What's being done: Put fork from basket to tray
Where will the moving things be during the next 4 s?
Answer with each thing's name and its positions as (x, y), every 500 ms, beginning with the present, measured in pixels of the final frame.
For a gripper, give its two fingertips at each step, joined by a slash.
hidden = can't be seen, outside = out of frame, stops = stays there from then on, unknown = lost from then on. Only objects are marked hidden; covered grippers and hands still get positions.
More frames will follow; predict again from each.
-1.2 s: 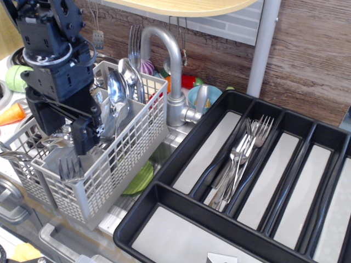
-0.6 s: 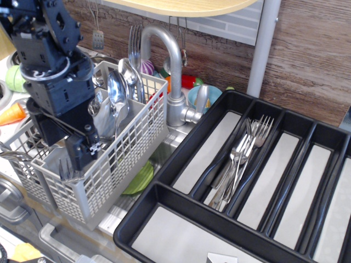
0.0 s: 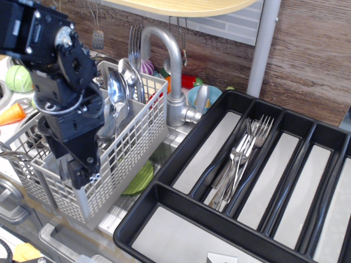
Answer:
silver fork: (76, 187) (79, 183) (92, 151) (112, 126) (160, 125) (208, 124) (218, 131) (219, 141) (219, 147)
black robot gripper: (60, 162)/(78, 187) (70, 168)/(74, 173) (89, 117)/(95, 120) (114, 76)/(121, 78) (161, 75)/(168, 75) (208, 74)/(215, 72) (215, 84)/(222, 81) (212, 96)/(219, 93) (210, 104)/(217, 101)

